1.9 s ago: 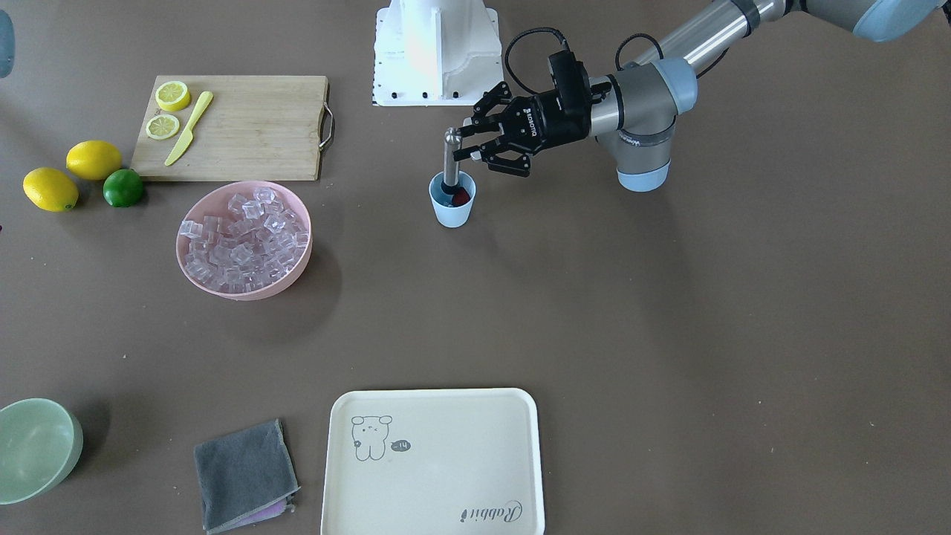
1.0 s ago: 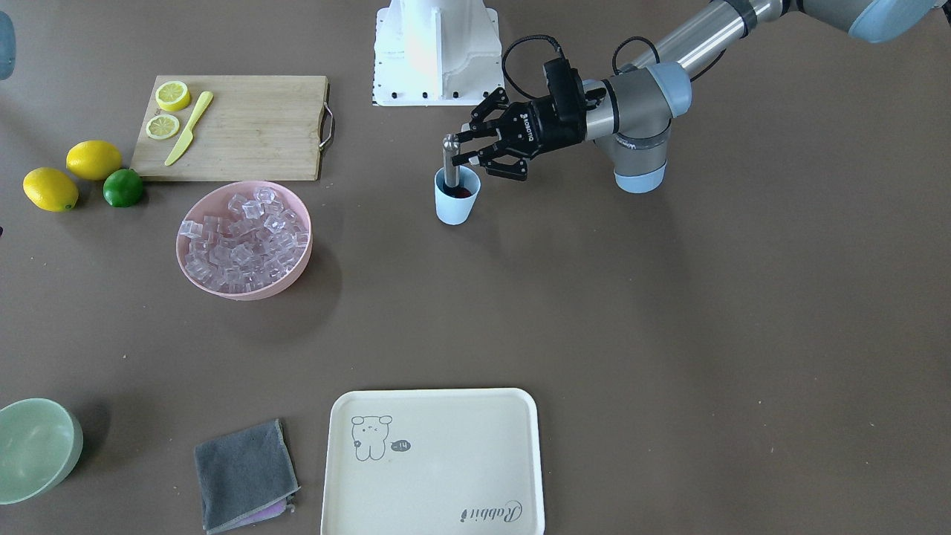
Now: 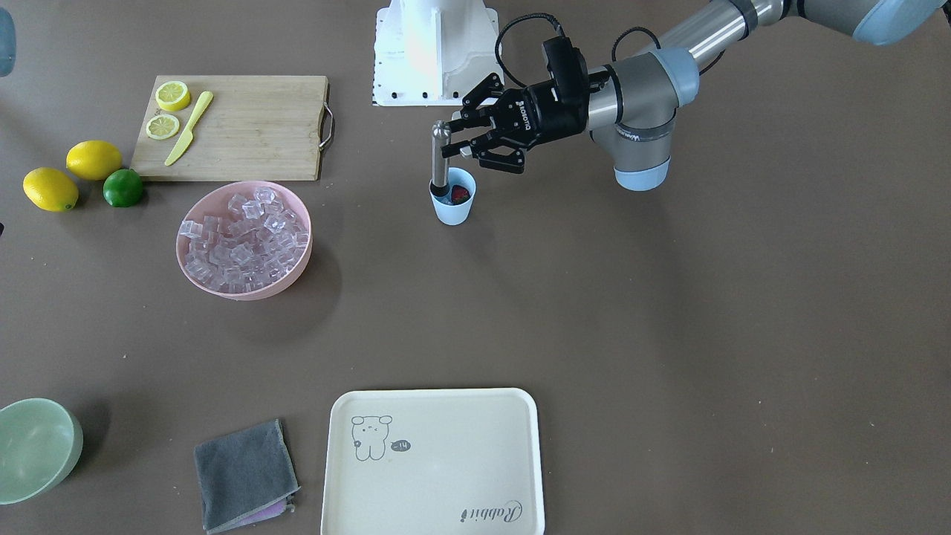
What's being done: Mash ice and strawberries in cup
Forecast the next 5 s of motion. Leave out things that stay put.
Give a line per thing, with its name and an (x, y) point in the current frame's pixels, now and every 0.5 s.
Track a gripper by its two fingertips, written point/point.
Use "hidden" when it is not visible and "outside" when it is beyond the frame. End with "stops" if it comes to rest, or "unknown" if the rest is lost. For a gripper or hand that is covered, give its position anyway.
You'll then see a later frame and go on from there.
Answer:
steel muddler with black tip: (440, 159) (448, 165) (454, 171) (454, 174) (448, 171) (473, 184) (544, 222) (615, 259) (708, 270) (820, 257) (933, 244)
robot's left gripper: (436, 152)/(431, 134) (447, 161)/(442, 143) (450, 163)/(445, 146) (451, 170)/(446, 153) (448, 173)/(442, 156) (440, 158)/(434, 140) (474, 193)/(464, 173) (595, 271)/(579, 251) (734, 332)/(717, 316) (889, 341)/(874, 330) outside
robot's right gripper: outside outside outside outside outside outside outside outside (3, 273)/outside (19, 272)/outside (35, 271)/outside

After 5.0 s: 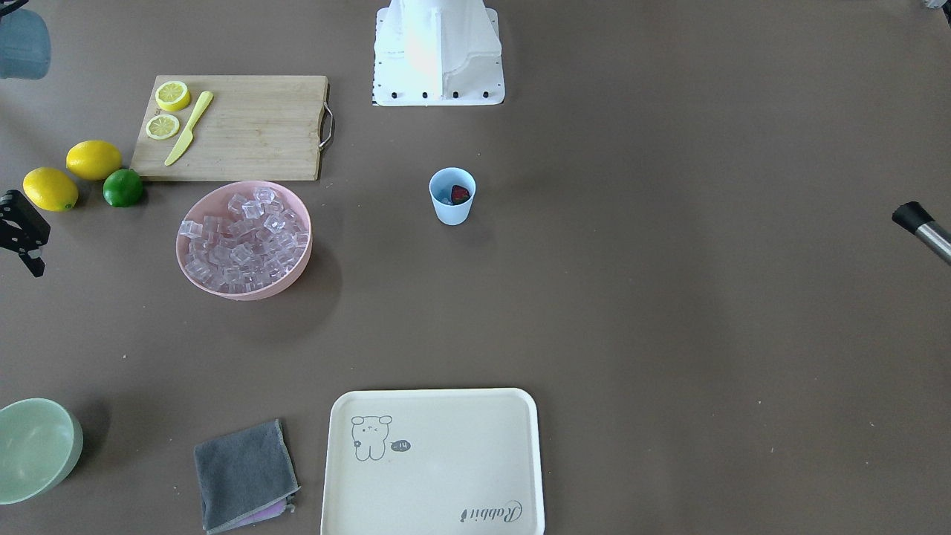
robot's right gripper: (35, 271)/outside (42, 273)/outside (56, 274)/outside (59, 275)/outside (65, 279)/outside (71, 279)/outside (91, 278)/(8, 297) (96, 278)/(14, 298) (96, 278)/(14, 297) (93, 278)/(9, 297) (91, 275)/(6, 295)

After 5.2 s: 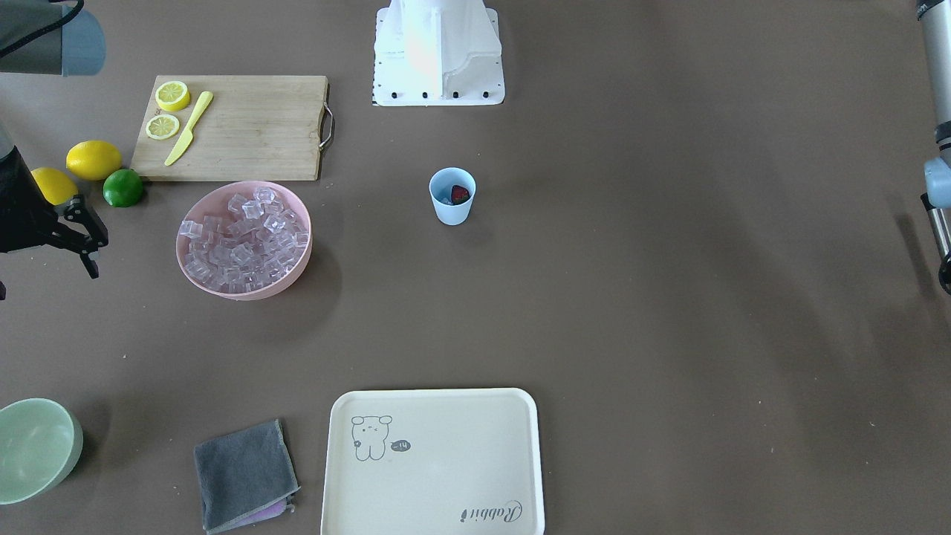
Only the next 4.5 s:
robot's left gripper: outside/(950, 278) outside/(938, 279) outside outside outside outside outside outside outside outside
robot's right gripper: (90, 275)/(5, 294) (87, 273)/(1, 292) (84, 271)/outside (36, 279)/outside outside outside outside outside outside outside

